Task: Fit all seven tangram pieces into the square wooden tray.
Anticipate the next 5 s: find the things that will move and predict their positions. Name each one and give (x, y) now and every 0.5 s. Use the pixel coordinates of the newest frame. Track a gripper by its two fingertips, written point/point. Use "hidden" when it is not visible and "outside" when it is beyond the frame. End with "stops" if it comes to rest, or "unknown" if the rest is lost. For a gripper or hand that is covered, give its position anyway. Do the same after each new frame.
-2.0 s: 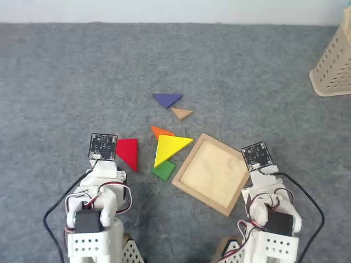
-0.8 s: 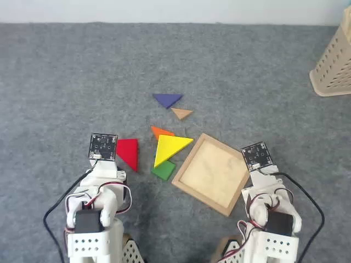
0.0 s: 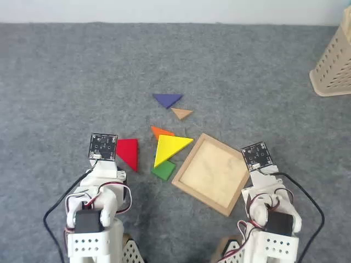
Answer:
square wooden tray: (214, 174) (214, 174) (214, 174) (214, 174) (214, 174) (214, 174) (213, 173) (218, 150) (219, 153) stops
right gripper: (263, 182)/(257, 184) (263, 182)/(257, 184) (263, 177)/(257, 179) (263, 171)/(257, 173) (268, 160)/(253, 162) (255, 163)/(242, 164) (256, 162)/(245, 161) (256, 130)/(245, 130) (256, 137)/(243, 138) (248, 127)/(235, 129) (209, 130)/(196, 135)

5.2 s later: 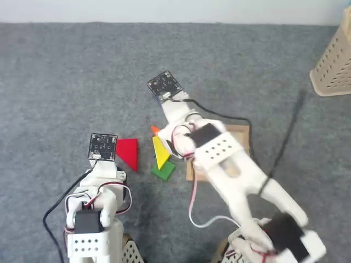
large yellow triangle: (166, 146) (166, 146) (168, 146) (168, 146) (168, 146) (174, 145) (180, 143) (187, 140) (186, 137) (188, 133) (193, 127)
right gripper: (185, 135)/(173, 142) (176, 142)/(164, 150) (175, 143)/(163, 152) (176, 142)/(164, 151) (170, 145)/(158, 156) (174, 144)/(161, 154) (180, 141)/(166, 150) (184, 136)/(171, 146) (184, 132)/(171, 142) (188, 128)/(178, 136) (197, 123)/(189, 130)

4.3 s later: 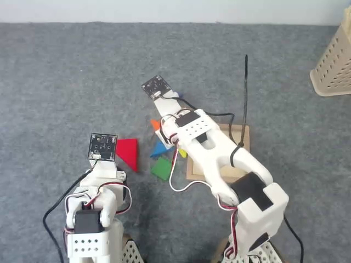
square wooden tray: (219, 152) (223, 153) (227, 153) (230, 153) (230, 153) (230, 153) (230, 153) (230, 153) (230, 153) (230, 153) (222, 156)
large yellow triangle: (186, 136) (191, 130) (196, 123) (205, 119) (231, 129) (251, 139) (246, 143) (238, 144) (234, 141) (231, 137) (221, 138)
right gripper: (185, 130)/(174, 139) (194, 125)/(185, 133) (203, 120)/(195, 127) (214, 116)/(209, 123) (235, 127)/(231, 134) (250, 136)/(248, 143) (245, 140)/(243, 147) (247, 146)/(243, 152) (255, 143)/(246, 148) (264, 135)/(252, 138) (257, 135)/(243, 138)

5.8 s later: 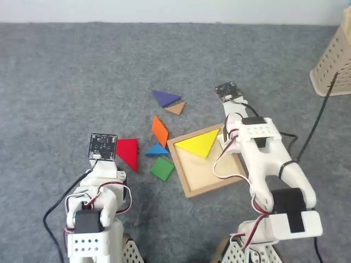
left gripper: (106, 179)/(112, 179) (106, 179)/(112, 179) (106, 179)/(112, 179) (106, 179)/(112, 179) (106, 179)/(112, 179) (106, 179)/(112, 179) (108, 179)/(113, 179) (111, 179)/(117, 180) (106, 178)/(111, 180) (91, 162)/(97, 166) (98, 143)/(118, 145)
right gripper: (240, 138)/(225, 142) (226, 132)/(213, 137) (187, 136)/(174, 145) (167, 144)/(155, 156) (169, 144)/(157, 155) (179, 140)/(167, 150) (209, 150)/(197, 157) (256, 177)/(246, 181) (265, 183)/(256, 186) stops

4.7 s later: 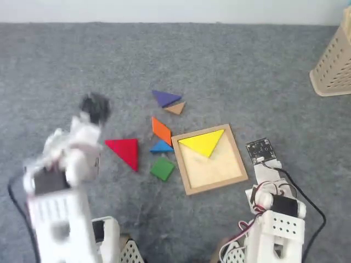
large red triangle: (126, 151) (126, 151) (126, 146) (124, 146) (118, 146) (113, 143) (108, 139) (103, 141) (101, 146) (112, 158) (117, 158)
left gripper: (82, 152)/(90, 156) (108, 137)/(137, 138) (111, 145)/(143, 137) (111, 149)/(140, 141) (109, 153)/(129, 154) (107, 145)/(129, 150) (105, 135)/(131, 140) (97, 135)/(123, 142) (92, 140)/(117, 148) (107, 149)/(129, 162) (106, 151)/(126, 164)

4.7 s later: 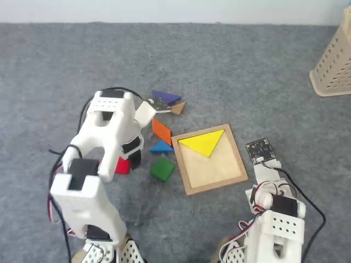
large red triangle: (116, 163) (118, 154) (120, 145) (121, 144) (123, 148) (124, 154) (125, 161) (126, 164) (126, 165) (128, 166) (132, 169)
green square: (162, 169) (162, 165) (161, 161) (161, 162) (162, 166) (163, 168) (164, 170) (164, 170) stops
left gripper: (112, 152)/(134, 168) (102, 150)/(121, 161) (91, 147)/(108, 155) (93, 142)/(108, 148) (104, 137)/(118, 142) (102, 140)/(117, 144) (96, 145)/(114, 150) (96, 152)/(119, 156) (104, 159)/(135, 160) (110, 154)/(139, 155) (118, 155)/(143, 158)

